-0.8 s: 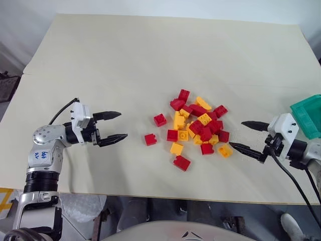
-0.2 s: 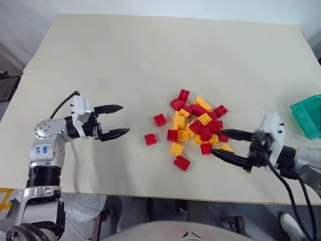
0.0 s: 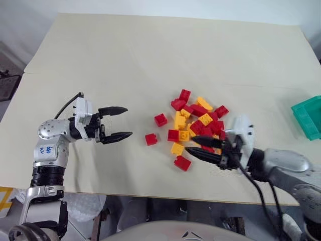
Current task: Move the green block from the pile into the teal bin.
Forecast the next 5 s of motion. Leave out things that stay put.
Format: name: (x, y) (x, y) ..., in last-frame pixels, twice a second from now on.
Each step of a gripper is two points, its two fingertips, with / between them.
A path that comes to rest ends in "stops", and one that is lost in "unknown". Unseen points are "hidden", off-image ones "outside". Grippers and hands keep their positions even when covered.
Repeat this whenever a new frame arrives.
green block: hidden (216, 110) (223, 111) (231, 112) (230, 111) (228, 109) (230, 109) (233, 111) (233, 110) (232, 109) (261, 98)
small yellow block: (205, 119) (211, 102) (224, 90) (235, 85) (233, 85) (231, 83) (233, 83) (233, 83) (233, 83) (233, 83) (236, 80)
rounded yellow block: (203, 104) (205, 99) (207, 96) (209, 96) (208, 96) (206, 95) (208, 94) (208, 94) (208, 94) (208, 94) (211, 95)
long yellow block: (206, 139) (214, 135) (219, 133) (222, 133) (221, 133) (220, 132) (221, 133) (221, 133) (221, 133) (221, 133) (224, 133)
square yellow block: (194, 130) (200, 123) (205, 120) (209, 120) (208, 120) (206, 119) (208, 119) stops
rounded red block: (198, 110) (199, 106) (201, 105) (202, 106) (201, 105) (200, 104) (202, 104) stops
small red block: (220, 111) hidden hidden (230, 104) (229, 104) (226, 102) (228, 102) (228, 102) (228, 101) (228, 101) (233, 90)
small red block: (224, 136) hidden hidden (238, 143) (237, 142) (235, 141) (238, 141) stops
small red block: (214, 127) hidden hidden (250, 114) (249, 113) (247, 112) hidden (249, 112) (249, 112) (249, 112) (253, 113)
small red block: (205, 134) hidden hidden (256, 137) (250, 133) (249, 131) (251, 132) (251, 132) (251, 132) (251, 132) (253, 132)
small red block: (197, 127) (199, 114) (202, 110) (204, 111) (203, 110) (202, 109) (204, 109) stops
small red block: (212, 117) (212, 110) (215, 107) (218, 107) (217, 106) (215, 105) (218, 105) (218, 105) (218, 105) (218, 105) (220, 106)
stepped red block: (218, 127) hidden hidden (228, 124) (227, 123) (225, 122) (227, 123) (227, 123) (227, 123) (227, 123) (229, 123)
left gripper: (128, 109)/(133, 133) (135, 114)/(136, 141) (139, 115)/(138, 143) (142, 113)/(141, 140) (145, 112)/(144, 137) (145, 112)/(145, 139) (145, 114)/(145, 142) (155, 105)/(154, 132) (158, 104)/(157, 131) (159, 106)/(159, 133) (173, 105)/(170, 133)
right gripper: (191, 139)/(185, 148) (194, 120)/(192, 123) (218, 115)/(217, 117) (262, 126)/(255, 133) (279, 123)/(262, 140) (241, 100)/(226, 117) (227, 102)/(219, 113) (236, 98)/(233, 102) (237, 97)/(232, 105) (233, 98)/(226, 112) (258, 94)/(253, 102)

